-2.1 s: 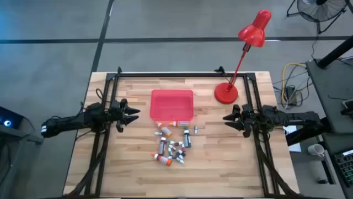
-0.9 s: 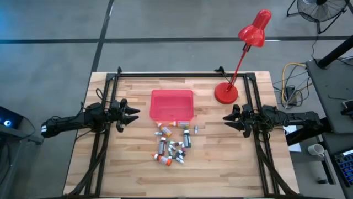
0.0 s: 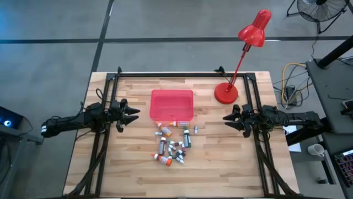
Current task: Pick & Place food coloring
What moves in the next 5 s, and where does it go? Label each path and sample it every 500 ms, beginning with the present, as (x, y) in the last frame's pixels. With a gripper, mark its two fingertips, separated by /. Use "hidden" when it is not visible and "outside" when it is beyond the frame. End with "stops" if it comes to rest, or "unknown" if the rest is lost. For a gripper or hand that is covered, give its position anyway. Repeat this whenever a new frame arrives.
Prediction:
robot's right gripper: (225, 123)/(223, 119) (225, 123)/(223, 119) (225, 122)/(223, 118) (227, 100)/(225, 101) (222, 100)/(221, 101) (207, 112)/(210, 111) (195, 128)/(200, 129) (192, 130)/(199, 130) (193, 133)/(200, 133) (194, 130)/(200, 130) (197, 132)/(200, 131)

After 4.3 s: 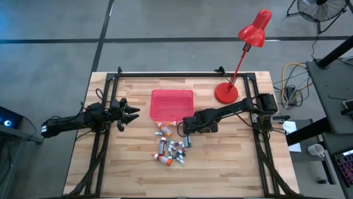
small white-capped dropper bottle: (196, 129) hidden hidden hidden hidden hidden hidden (185, 117) stops
robot's left gripper: (140, 112)/(140, 116) (140, 112)/(140, 115) (140, 112)/(140, 115) (140, 112)/(140, 115) (140, 112)/(140, 115) (140, 112)/(140, 116) (140, 112)/(140, 116) (140, 111)/(140, 114) (140, 110)/(139, 110) (137, 101)/(135, 101) (140, 108)/(142, 110)
robot's right gripper: (194, 131)/(201, 131) (196, 132)/(200, 131) (198, 133)/(200, 131) (199, 138)/(200, 137) (185, 122)/(186, 121) (185, 112)/(186, 111) (183, 114)/(187, 111) (174, 105)/(177, 100) (175, 107)/(178, 103) (172, 104)/(174, 101) (170, 99)/(172, 95)

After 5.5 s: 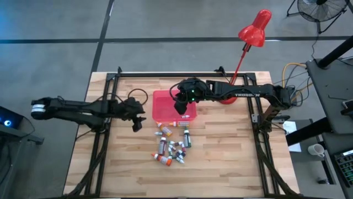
small white-capped dropper bottle: (158, 133) (158, 133) (158, 133) (159, 127) (161, 122) hidden hidden (157, 107) stops
robot's left gripper: (145, 114)/(147, 118) (152, 127)/(152, 131) (160, 130)/(160, 135) (161, 132)/(161, 134) (159, 130)/(159, 131) (160, 103)/(160, 104) (159, 106)/(161, 109) (153, 113)/(155, 118) (147, 124)/(149, 129) (143, 125)/(145, 130) (137, 126)/(139, 130)
robot's right gripper: (174, 99)/(176, 96) (178, 95)/(180, 92) (183, 94)/(185, 90) (184, 93)/(185, 90) (184, 92)/(185, 90) (184, 92)/(185, 89) (189, 96)/(190, 92) (186, 106)/(187, 100) (186, 116)/(189, 112) (189, 129)/(194, 127) (184, 136)/(191, 134)

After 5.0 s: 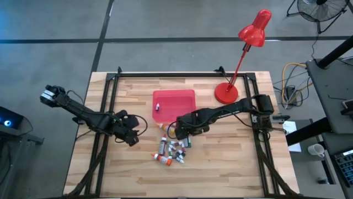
dark green food coloring bottle: (187, 139) (189, 139) (191, 136) (188, 125) (183, 117) (179, 123) stops
robot's left gripper: (137, 126)/(139, 130) (133, 126)/(135, 130) (134, 125)/(136, 129) (136, 125)/(139, 129) (142, 122)/(144, 125) (157, 115)/(158, 117) (172, 117)/(173, 120) (176, 118)/(178, 121) stops
robot's right gripper: (184, 136)/(191, 134) (183, 135)/(190, 133) (186, 136)/(190, 134) (183, 107)/(187, 105) (179, 119)/(182, 114) (176, 126)/(178, 121) stops

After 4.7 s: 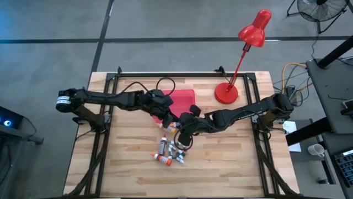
dark green food coloring bottle: (178, 125) (177, 122) (176, 119) hidden hidden hidden (158, 96) stops
robot's left gripper: (178, 120)/(178, 120) (178, 119)/(178, 119) (174, 110)/(174, 110) (167, 89)/(167, 89) (162, 89)/(162, 89) (159, 90)/(160, 90) (157, 87)/(160, 90) (158, 109)/(158, 114) (152, 140)/(151, 145) (151, 151)/(150, 155) (158, 155)/(156, 160)
robot's right gripper: (177, 126)/(179, 121) (177, 126)/(179, 120) (177, 123)/(182, 113) (182, 114)/(188, 104) (182, 113)/(189, 104) (182, 113)/(189, 104) (184, 116)/(189, 107) (187, 127)/(189, 117) (189, 142)/(188, 131) (191, 152)/(191, 142) (191, 152)/(191, 142)

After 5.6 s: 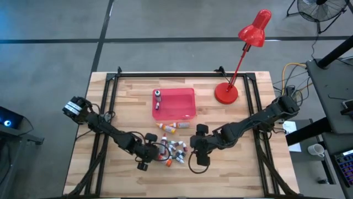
orange food coloring bottle: (163, 160) (165, 158) (166, 158) (163, 157) (158, 154) hidden hidden hidden (144, 135) (157, 134) (163, 131)
dark red food coloring bottle: (163, 145) (165, 143) (165, 143) (163, 142) (159, 140) (156, 138) (156, 139) stops
robot's left gripper: (157, 155)/(156, 158) (159, 151)/(158, 155) (162, 152)/(160, 157) (161, 153)/(161, 156) (138, 146)/(137, 149) (118, 136)/(117, 139) (116, 136)/(115, 139) (117, 138)/(117, 142) (136, 132)/(136, 135) (150, 131)/(150, 134) (156, 130)/(156, 133)
robot's right gripper: (192, 152)/(192, 142) (194, 152)/(195, 142) (196, 151)/(197, 142) (196, 151)/(198, 142) (194, 144)/(196, 136) (193, 132)/(198, 126) (193, 133)/(198, 127) (192, 138)/(196, 132) (170, 135)/(170, 127) (163, 133)/(163, 126) (166, 135)/(166, 130)

